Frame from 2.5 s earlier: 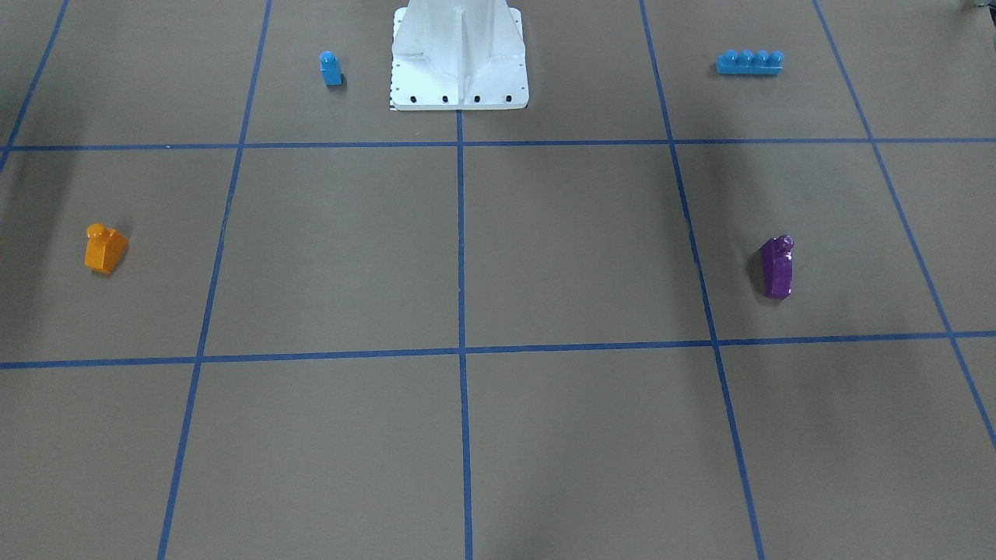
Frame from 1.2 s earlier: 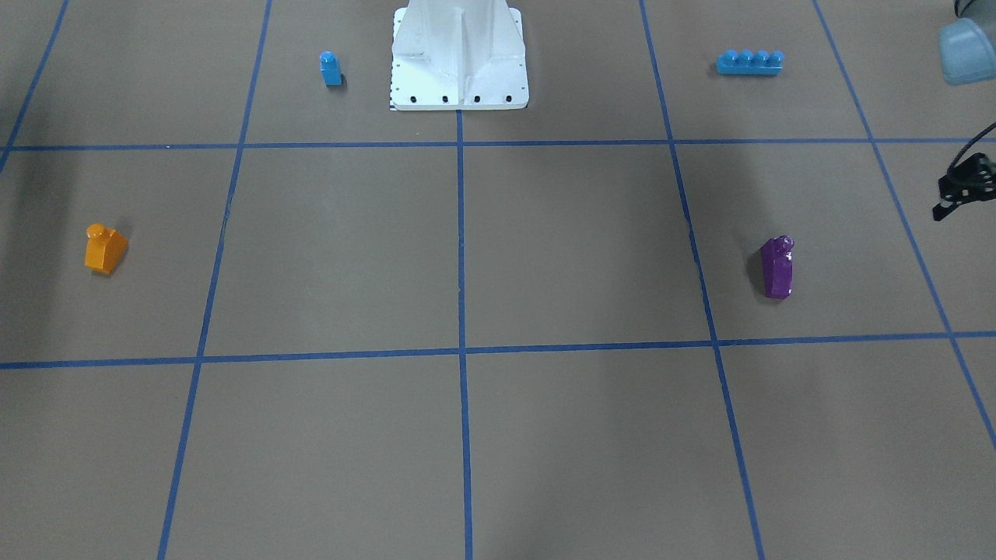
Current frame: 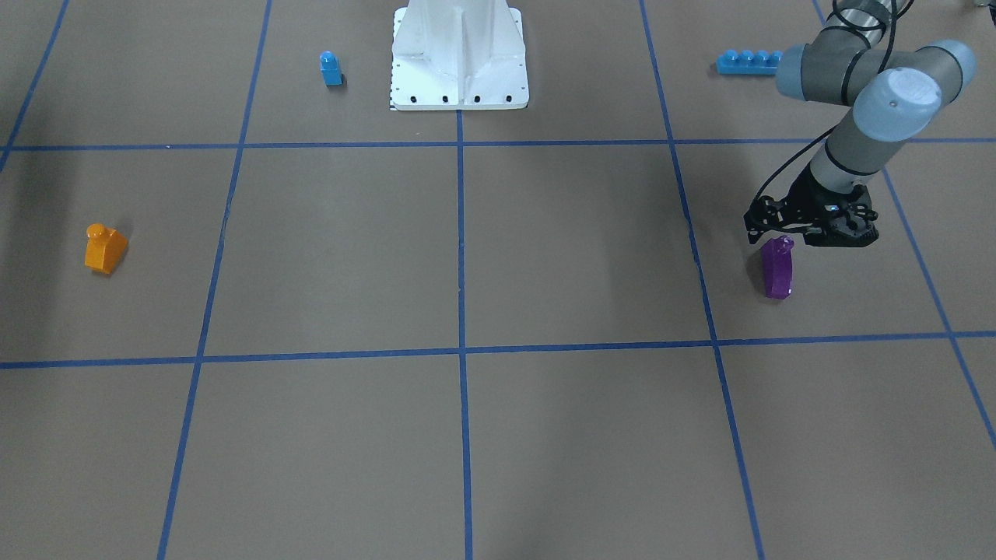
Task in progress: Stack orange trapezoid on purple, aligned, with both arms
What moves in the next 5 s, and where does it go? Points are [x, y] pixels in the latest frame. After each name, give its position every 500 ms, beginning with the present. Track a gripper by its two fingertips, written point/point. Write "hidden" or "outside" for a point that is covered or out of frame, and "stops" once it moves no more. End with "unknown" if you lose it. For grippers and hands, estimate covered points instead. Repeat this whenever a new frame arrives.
purple block: [777, 266] [771, 265] [764, 263] [685, 258] [572, 252] [496, 254] [482, 271] [468, 288] [461, 299] stops
robot's left gripper: [804, 243]/[753, 242] [793, 251]/[747, 249] [773, 250]/[754, 249] [744, 244]/[724, 241] [609, 220]/[587, 219] [485, 228]/[463, 228] [469, 256]/[449, 256] [470, 268]/[449, 268] [481, 284]/[461, 278] [483, 288]/[466, 279] [482, 293]/[465, 284]
robot's right gripper: outside outside outside outside outside [26, 259]/outside [59, 262]/outside [70, 263]/[11, 262] stops

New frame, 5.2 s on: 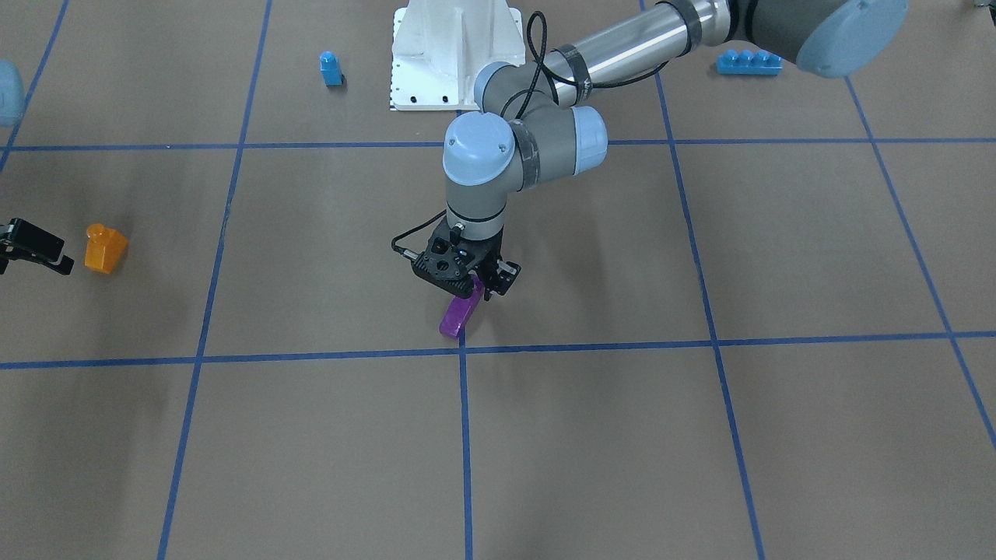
orange trapezoid block: [104, 249] [104, 249] [104, 249] [104, 249] [104, 249] [104, 249] [105, 249] [108, 251] [121, 254] [178, 265] [273, 272]
robot's left gripper: [483, 295]/[463, 284] [502, 302]/[452, 277] [529, 315]/[472, 289] [536, 316]/[479, 289] [550, 317]/[493, 291] [559, 313]/[502, 288] [559, 313]/[502, 287] [558, 312]/[501, 286] [576, 303]/[517, 278] [699, 298]/[636, 273] [880, 291]/[809, 265]
robot's right gripper: [72, 264]/[13, 263] [81, 265]/[22, 264] [114, 265]/[58, 256] [107, 246]/[55, 232] [135, 245]/[84, 232] [135, 246]/[85, 232] [130, 245]/[96, 235] [132, 243]/[103, 235] [130, 247]/[111, 242] [189, 255]/[168, 249] [324, 260]/[302, 253]

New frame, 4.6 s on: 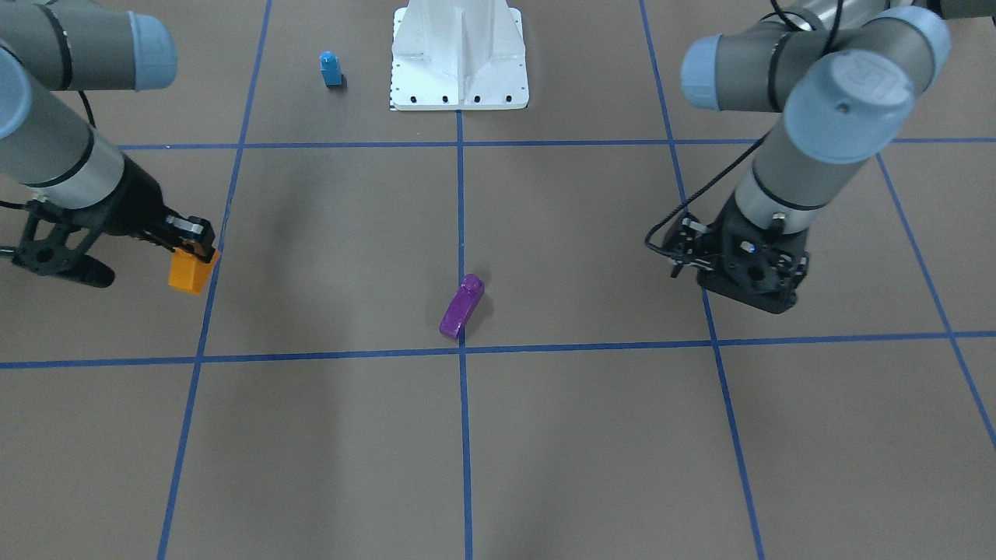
orange trapezoid block: [193, 268] [301, 274] [408, 281] [472, 285] [469, 286] [465, 287] stops
robot's left gripper: [746, 298]/[680, 273] [911, 288]/[838, 261] [952, 280]/[879, 254] stops
robot's right gripper: [219, 253]/[198, 248] [362, 265]/[341, 256] [469, 280]/[450, 268] [495, 287]/[478, 275] [489, 287]/[472, 275] [483, 287]/[466, 275] [483, 287]/[466, 275] [484, 287]/[467, 275] [482, 289]/[466, 277] stops

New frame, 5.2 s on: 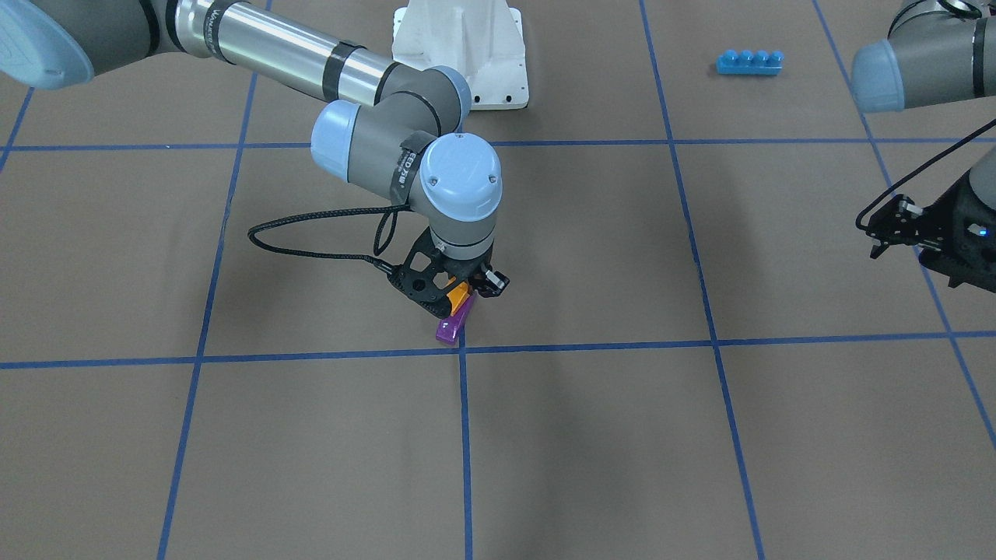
robot's left gripper: [949, 282]/[876, 255] [949, 282]/[876, 255] [948, 283]/[876, 256] [948, 283]/[875, 256] [992, 278]/[916, 251] outside outside outside outside stops
robot's right gripper: [476, 292]/[459, 280] [476, 296]/[459, 285] [479, 300]/[452, 283] [488, 300]/[439, 270] [350, 246]/[291, 226] [53, 224]/outside outside outside outside stops

